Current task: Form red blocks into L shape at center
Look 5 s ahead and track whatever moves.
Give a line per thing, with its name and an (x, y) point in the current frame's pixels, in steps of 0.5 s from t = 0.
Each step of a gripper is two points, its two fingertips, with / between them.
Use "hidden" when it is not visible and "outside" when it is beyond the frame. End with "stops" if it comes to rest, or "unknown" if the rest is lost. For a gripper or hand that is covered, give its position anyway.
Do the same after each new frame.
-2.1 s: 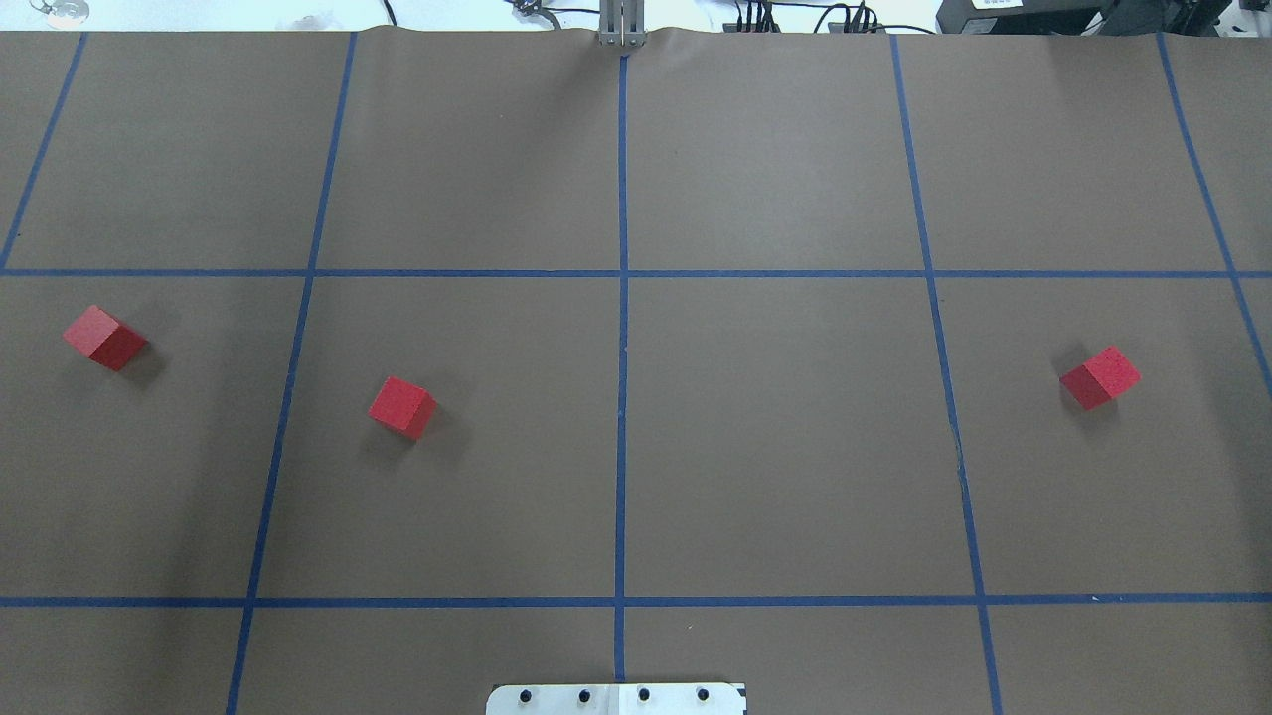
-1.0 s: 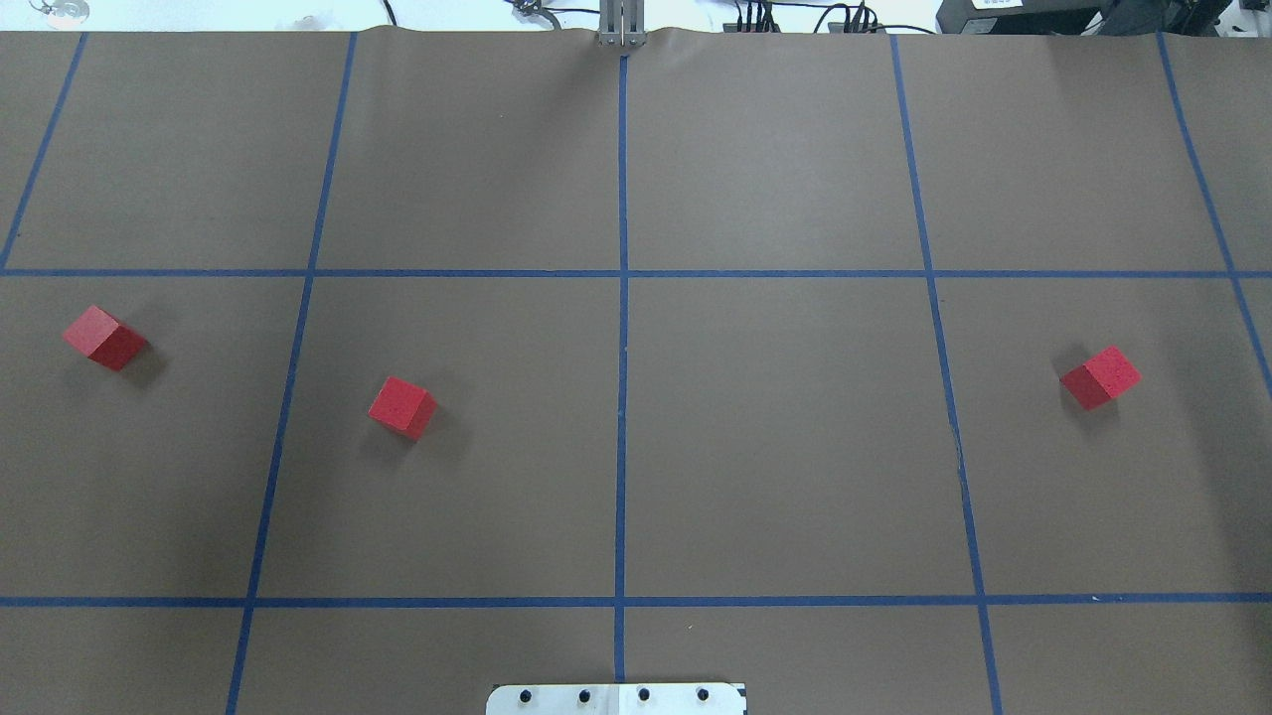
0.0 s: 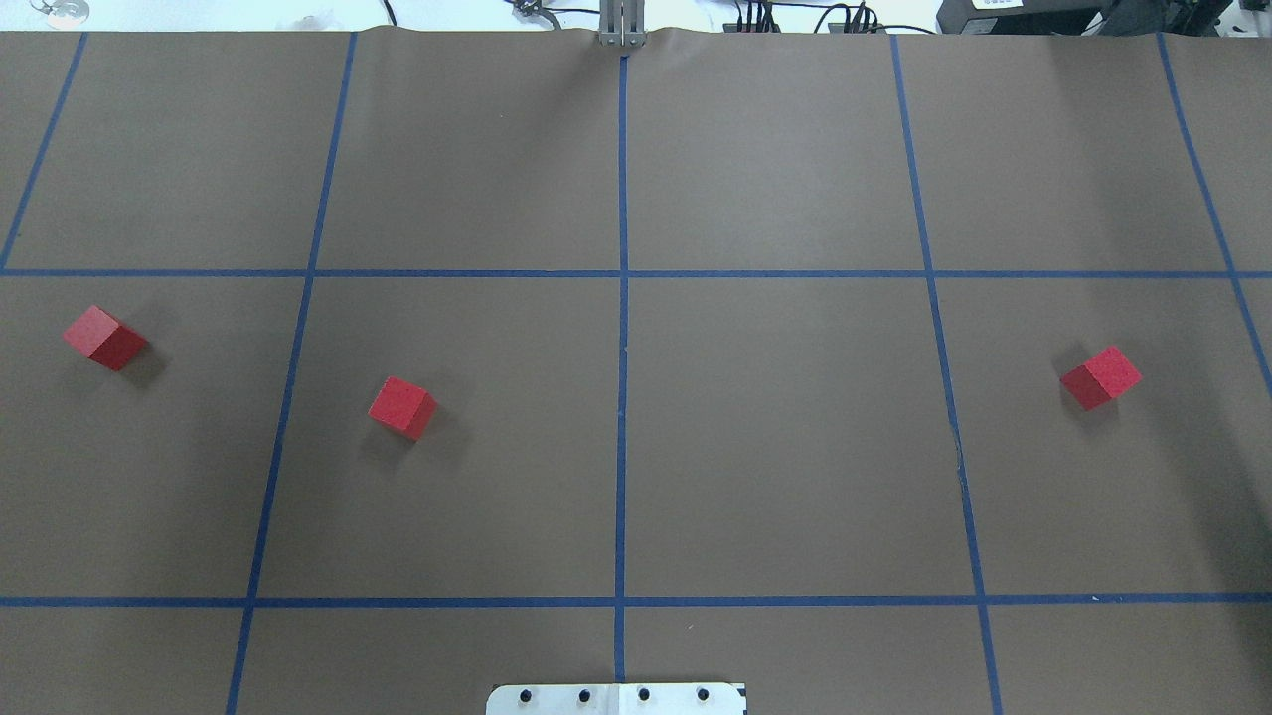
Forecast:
red block: (1099, 377) (1099, 377) (1099, 377) (1099, 377) (1086, 369) (1069, 355) (943, 324) (768, 335) (714, 366) (667, 398) (626, 427)
robot's right gripper: outside (1159, 351)/(1226, 330) (1100, 384)/(1162, 357) (1076, 380)/(1133, 351) (1085, 386)/(1127, 365) (1057, 367)/(1089, 350) (925, 316)/(961, 308) (745, 327)/(788, 329) (628, 391)/(672, 394) (603, 425)/(646, 426) (604, 430)/(647, 431)

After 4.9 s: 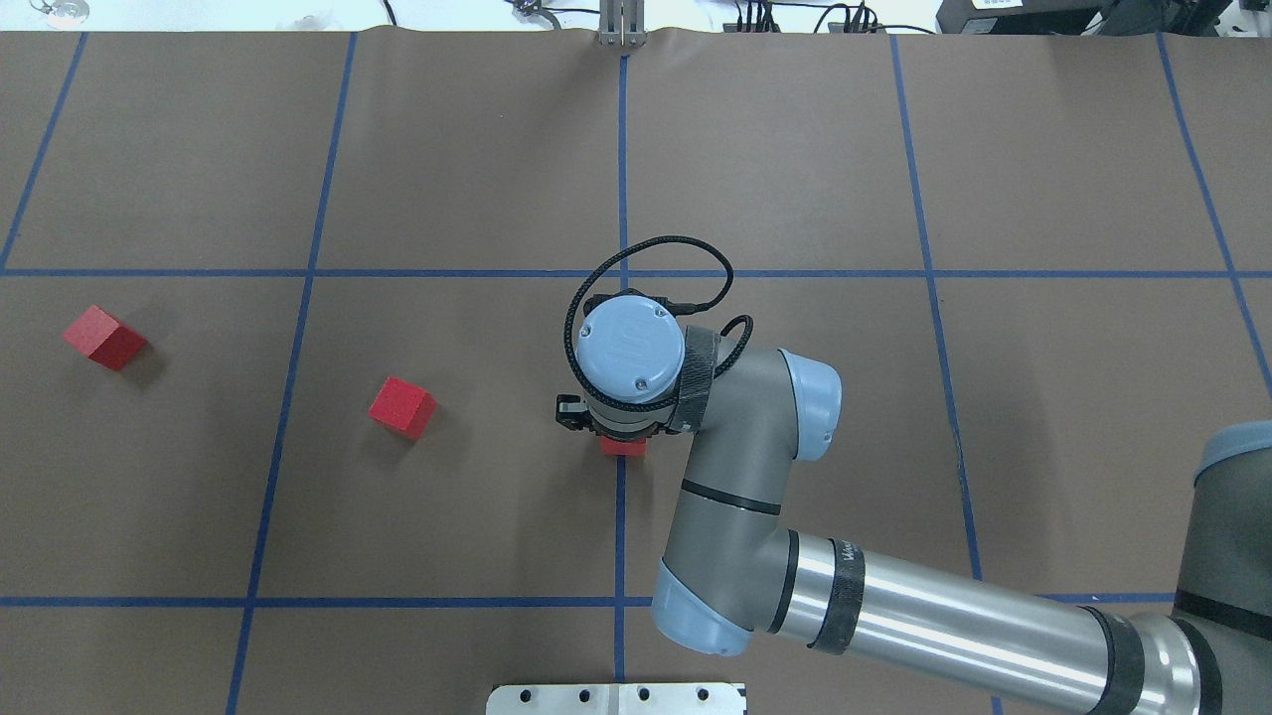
red block: (401, 407) (401, 407) (401, 407) (401, 407) (401, 407) (401, 407) (401, 407) (413, 404) (435, 398) (488, 390) (561, 368)
robot's left gripper: outside outside outside (119, 172)/(176, 202) (290, 263)/(351, 291) (350, 345)/(413, 370) (360, 378)/(425, 403) (369, 394)/(428, 418) (399, 401)/(437, 416) (473, 382)/(516, 393) (580, 345)/(625, 349)
robot's right gripper: (604, 430)/(647, 431) (581, 424)/(656, 426) (631, 347)/(711, 349) (827, 242)/(908, 232) (1082, 219)/(1154, 193) (1269, 253)/outside outside outside outside outside outside

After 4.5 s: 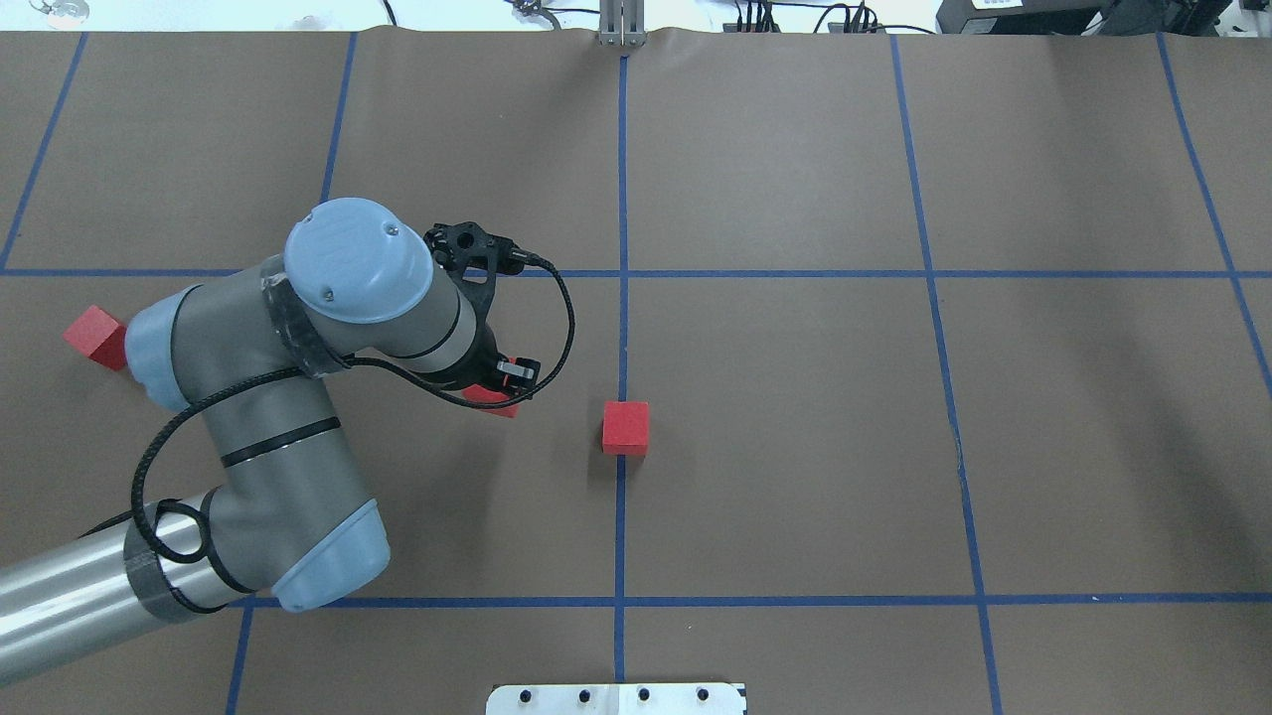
red block: (491, 389) (564, 367) (636, 346) (639, 366) (637, 373) (634, 377) stops
robot's left gripper: (477, 380)/(520, 391) (583, 343)/(628, 347) (616, 344)/(661, 342) (621, 369)/(665, 366) (617, 372)/(661, 371) (615, 378)/(658, 376) (612, 381)/(655, 380) (608, 383)/(651, 382) stops

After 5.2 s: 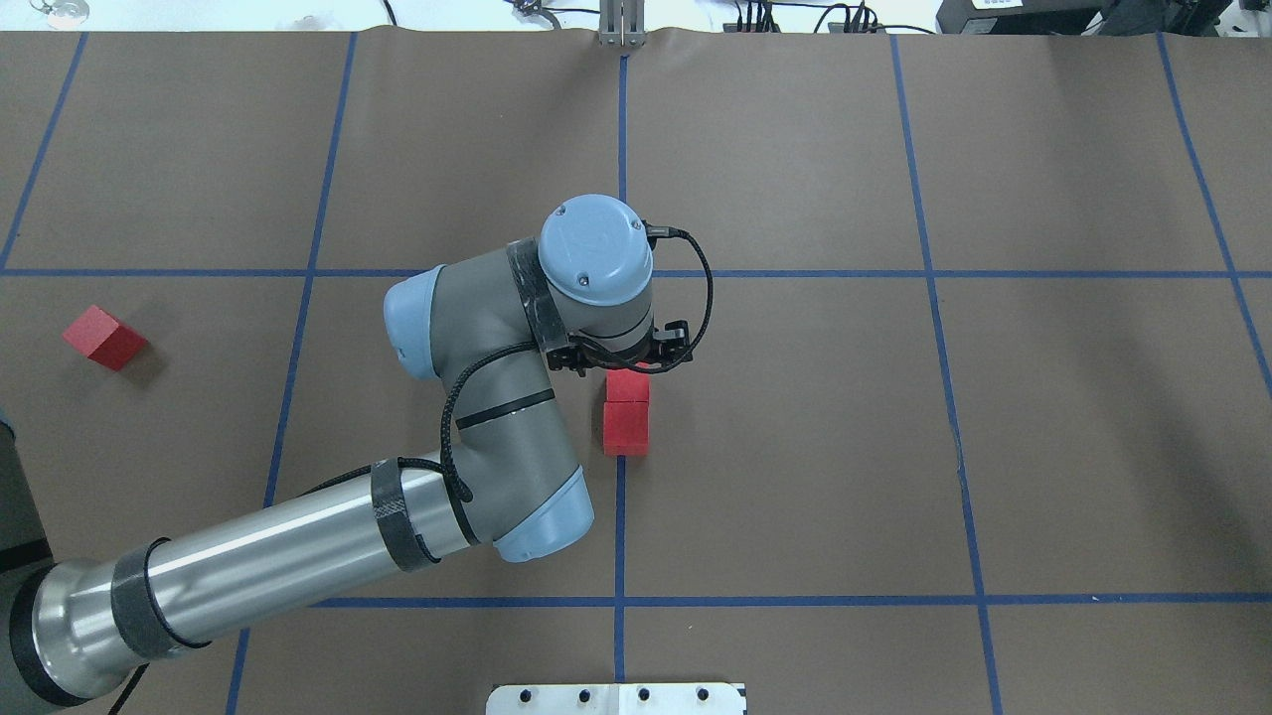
red block: (105, 338) (105, 338) hidden hidden (105, 338) (105, 338) (105, 338) (105, 338) (109, 339) (122, 335) (210, 280)
robot's left gripper: (590, 369)/(661, 365) (524, 336)/(599, 345) (324, 311)/(393, 336) (118, 295)/(176, 331) (53, 294)/(105, 333) (53, 303)/(106, 338) (57, 305)/(113, 336) (68, 309)/(123, 339) (89, 320)/(137, 350) (113, 321)/(143, 340) (195, 255)/(224, 277)

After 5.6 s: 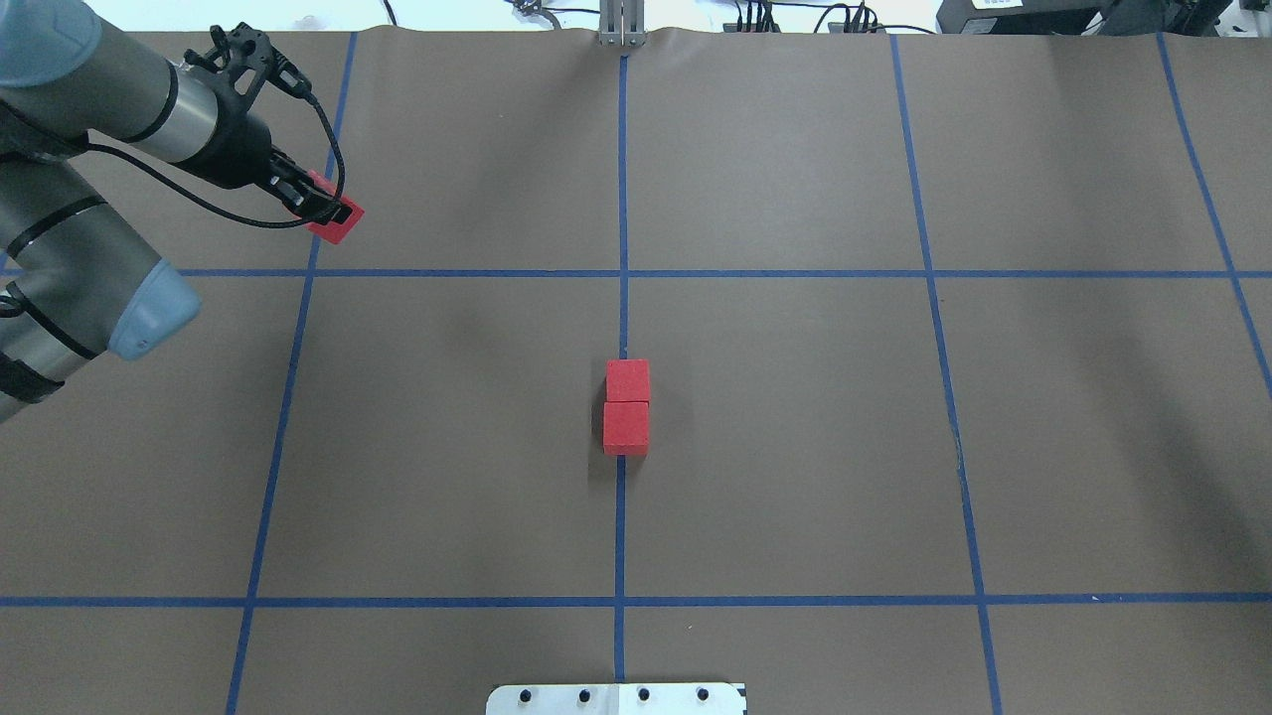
red block: (328, 209) (365, 203) (400, 222) (430, 282) (447, 310) (447, 314) (479, 334) (513, 357) (548, 379) (560, 391) (569, 383)
robot's left gripper: (321, 190)/(348, 216) (364, 182)/(390, 209) (397, 206)/(421, 237) (430, 264)/(451, 295) (446, 292)/(463, 323) (447, 296)/(459, 333) (507, 324)/(513, 366) (544, 343)/(547, 385) (562, 359)/(563, 401) (570, 370)/(571, 412) (581, 365)/(582, 407)

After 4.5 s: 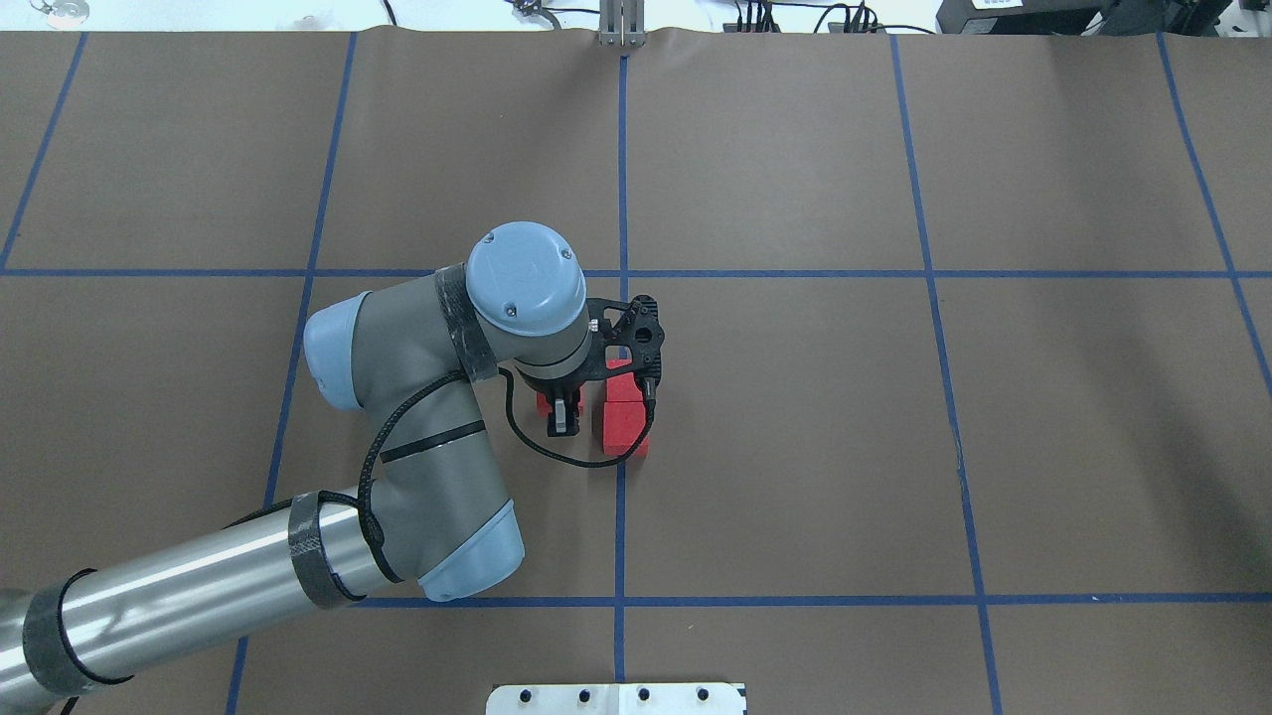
red block: (560, 391) (569, 382) (558, 369) (557, 370) (563, 374) (571, 378) (580, 381) stops
robot's left gripper: (571, 370)/(571, 412) (581, 364)/(582, 407) (565, 341)/(565, 382) (566, 356)/(567, 396) (575, 357)/(575, 397) (580, 357)/(580, 397) (590, 359)/(592, 399) (594, 359)/(597, 399) (594, 359)/(596, 400) (593, 347)/(596, 410) (594, 334)/(597, 404)

